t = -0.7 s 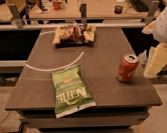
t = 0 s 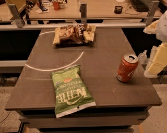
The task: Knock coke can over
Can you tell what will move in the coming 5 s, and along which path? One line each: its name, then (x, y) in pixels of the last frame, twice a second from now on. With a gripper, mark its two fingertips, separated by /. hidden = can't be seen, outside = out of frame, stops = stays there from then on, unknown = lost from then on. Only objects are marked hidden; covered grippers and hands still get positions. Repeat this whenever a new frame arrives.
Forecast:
robot gripper: (146, 75)/(145, 31) (149, 79)/(152, 37) (153, 84)/(159, 43) (151, 87)/(157, 47) (149, 89)/(154, 50) (143, 87)/(152, 52) (136, 86)/(150, 54) (131, 84)/(145, 55) (126, 83)/(140, 55) (122, 80)/(134, 56) (119, 71)/(128, 59)

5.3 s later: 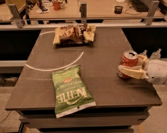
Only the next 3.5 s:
red coke can: (128, 64) (130, 54) (130, 44) (126, 45) (125, 51) (121, 58) (118, 62) (117, 63)
robot gripper: (119, 68)/(128, 56) (122, 59)/(129, 47) (123, 51)/(127, 38) (122, 54)/(121, 39) (124, 61)/(118, 46) (121, 67)/(114, 53) (119, 71)/(111, 57) (118, 71)/(110, 57)

